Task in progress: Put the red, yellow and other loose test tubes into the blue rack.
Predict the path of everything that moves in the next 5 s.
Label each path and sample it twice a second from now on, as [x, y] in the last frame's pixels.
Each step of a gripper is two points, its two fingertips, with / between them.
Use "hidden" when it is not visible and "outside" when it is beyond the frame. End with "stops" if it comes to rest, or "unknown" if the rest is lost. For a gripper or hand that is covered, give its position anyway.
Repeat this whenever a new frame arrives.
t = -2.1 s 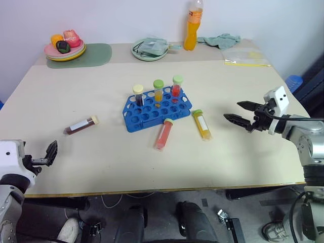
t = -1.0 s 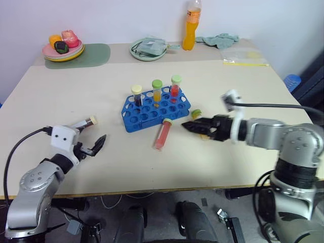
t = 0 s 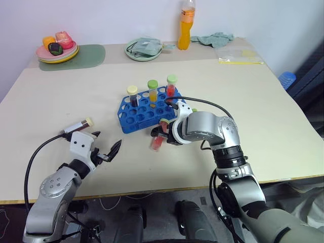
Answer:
red test tube with green cap: [159, 135] [159, 135] [168, 108] [180, 86] [180, 91] [180, 96] [181, 101] stops
yellow test tube with green cap: [197, 124] [198, 124] [200, 124] [199, 124] [199, 124] [200, 124] [200, 124] [199, 124] [194, 125] [149, 96] [154, 94]
left gripper: [100, 132]/[121, 140] [102, 130]/[124, 139] [115, 126]/[136, 136] [130, 121]/[152, 135] [131, 121]/[152, 135] [132, 122]/[152, 135] [133, 122]/[153, 135] [138, 122]/[157, 136] [138, 130]/[157, 144] [120, 127]/[140, 139] [119, 123]/[139, 135]
right gripper: [151, 134]/[157, 128] [154, 137]/[159, 127] [163, 112]/[171, 106] [175, 88]/[185, 85] [176, 94]/[188, 88] [177, 101]/[192, 91] [181, 110]/[195, 99] [195, 128]/[197, 124] [194, 132]/[198, 127] [149, 107]/[156, 97] [151, 100]/[160, 95]

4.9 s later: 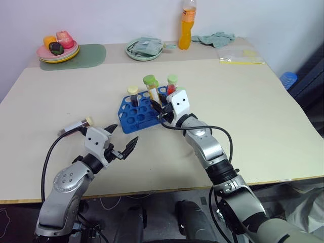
yellow test tube with green cap: [154, 93] [156, 96] [159, 95] [159, 96] [159, 96] [158, 96] [158, 96] [158, 97] [158, 102] [159, 107] [158, 107]
left gripper: [118, 124]/[138, 136] [123, 120]/[143, 133] [121, 120]/[142, 133] [113, 116]/[134, 130] [115, 118]/[137, 131] [116, 118]/[138, 130] [117, 118]/[139, 129] [118, 118]/[140, 130] [117, 118]/[139, 130] [109, 114]/[130, 125] [61, 111]/[78, 125]
right gripper: [150, 100]/[159, 94] [151, 103]/[161, 98] [151, 106]/[165, 98] [146, 103]/[164, 92] [150, 96]/[167, 90] [150, 97]/[165, 92] [151, 98]/[164, 94] [152, 98]/[163, 95] [152, 106]/[165, 102] [145, 112]/[165, 101] [156, 131]/[167, 112]

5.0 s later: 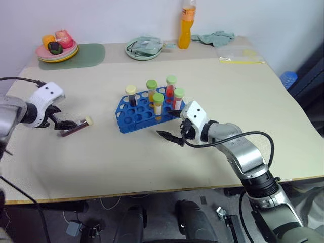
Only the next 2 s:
dark brown test tube with cream cap: [75, 127] [76, 115] [97, 96] [135, 96] [145, 102]
left gripper: [61, 111]/[78, 125] [71, 114]/[79, 125] [94, 97]/[104, 101] [130, 97]/[143, 99] [139, 104]/[150, 107]
right gripper: [156, 131]/[167, 112] [158, 133]/[171, 115] [161, 140]/[172, 122] [161, 147]/[171, 128] [161, 145]/[171, 126]

